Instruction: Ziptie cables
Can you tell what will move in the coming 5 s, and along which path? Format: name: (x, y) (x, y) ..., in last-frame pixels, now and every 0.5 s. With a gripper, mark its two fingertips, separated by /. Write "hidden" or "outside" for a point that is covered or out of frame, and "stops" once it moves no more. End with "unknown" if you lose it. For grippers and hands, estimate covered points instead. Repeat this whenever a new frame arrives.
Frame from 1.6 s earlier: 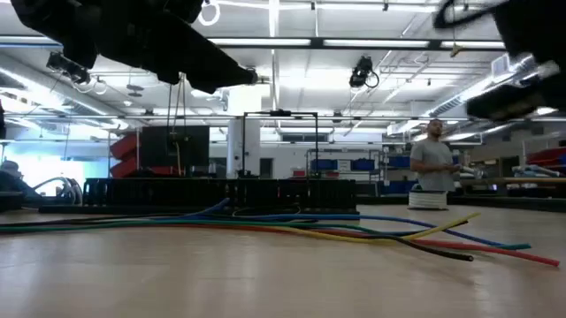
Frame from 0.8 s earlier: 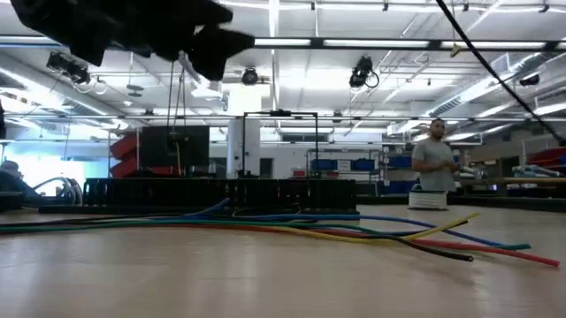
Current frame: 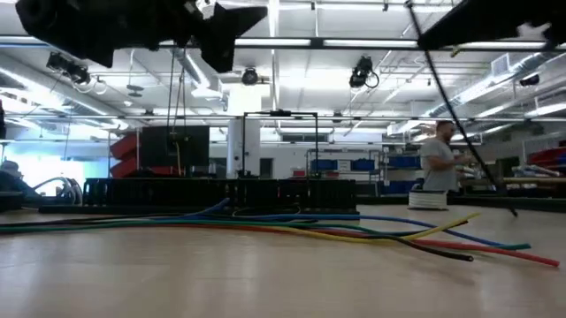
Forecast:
black zip tie: (454, 115) (380, 98) (306, 81) (305, 86) (303, 90) (302, 93) (302, 92) (300, 86) (285, 68) (271, 50) (260, 34)
left gripper: (223, 0)/(267, 11) (233, 0)/(276, 5) (243, 0)/(284, 0) (253, 0)/(288, 0) (262, 0)/(291, 0) (272, 0)/(293, 0) (281, 0)/(287, 0) outside outside outside outside
right gripper: (418, 40)/(420, 47) (354, 20)/(356, 23) (290, 0)/(291, 0) (288, 1)/(288, 3) (285, 3)/(286, 7) (282, 3)/(283, 9) (283, 1)/(282, 7) (298, 0)/(289, 13) (294, 0)/(284, 18) (290, 0)/(278, 22) (287, 0)/(274, 25)

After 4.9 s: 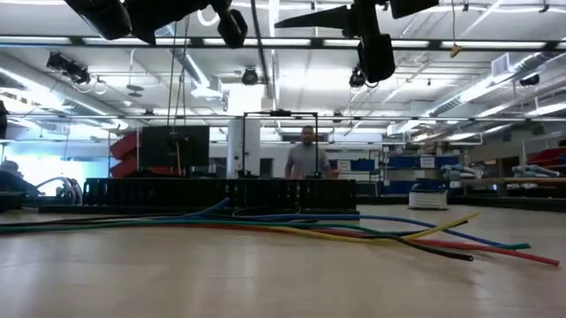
black zip tie: (260, 35) (262, 29) (264, 22) (263, 28) (264, 26) (276, 14) (279, 9) (277, 10) (277, 10) (276, 7) (273, 6)
right gripper: (287, 0)/(274, 26) (285, 0)/(272, 23) (283, 0)/(269, 19) (283, 0)/(269, 21) (285, 0)/(271, 25) (287, 0)/(272, 29) (288, 0)/(276, 29) (288, 0)/(279, 30) (284, 0)/(276, 31) (275, 0)/(271, 20) (266, 0)/(266, 4)

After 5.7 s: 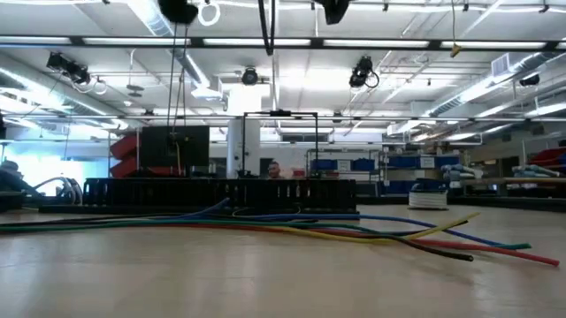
black zip tie: (268, 13) (267, 13) (268, 14) (271, 17) (274, 19) stops

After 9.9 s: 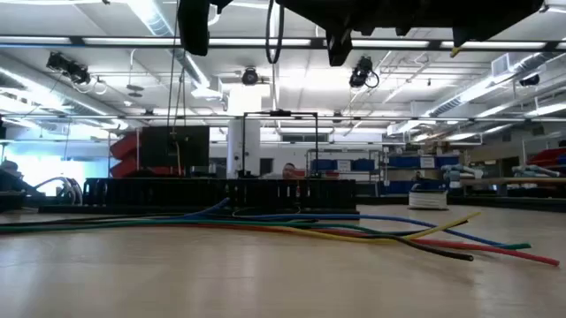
black zip tie: (275, 23) (273, 27) (272, 28) (270, 30) (270, 31) (270, 30) (265, 31) (264, 34) (264, 37) (276, 43) (283, 43)
left gripper: outside (279, 0)/(279, 1) (279, 1)/(279, 3) (279, 1)/(279, 6) (279, 3)/(279, 8) (277, 1)/(277, 4) (276, 0)/(276, 4) (277, 2)/(276, 7) (278, 4)/(277, 10) (288, 14)/(287, 21) (295, 15)/(294, 22)
right gripper: (274, 0)/(274, 2) (273, 0)/(273, 0) (273, 0)/(273, 1) (272, 0)/(272, 1) (271, 0)/(271, 2) (271, 0)/(271, 5) (276, 0)/(272, 8) (282, 0)/(278, 4) (287, 0)/(287, 0) stops

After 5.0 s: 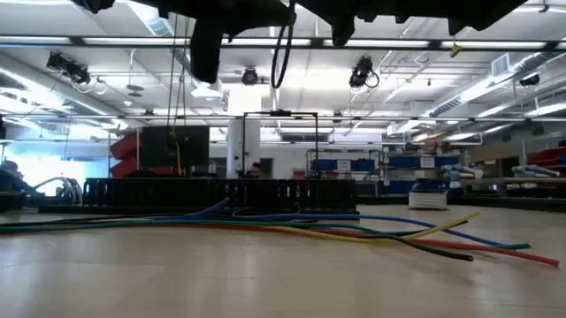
black zip tie: (283, 43) (283, 44) (287, 47) (291, 50) (294, 54) (294, 58) (295, 57) (296, 50) (300, 38) (309, 11) (287, 16)
bundle of multicolored cables: (270, 230) (270, 230) (270, 230) (270, 230) (270, 230) (270, 230) (270, 230) (272, 230) (277, 223) (279, 207) (347, 184)
left gripper: (295, 15)/(294, 22) (295, 16)/(294, 23) (279, 14)/(278, 24) (263, 12)/(262, 26) (254, 11)/(252, 26) outside outside outside outside (94, 131)/(103, 129) (234, 97)/(242, 93)
right gripper: (289, 0)/(289, 0) (292, 0)/(292, 0) (292, 1)/(292, 3) (292, 1)/(292, 7) (293, 1)/(293, 7) (297, 0)/(297, 2) (302, 0)/(302, 0) outside outside outside outside

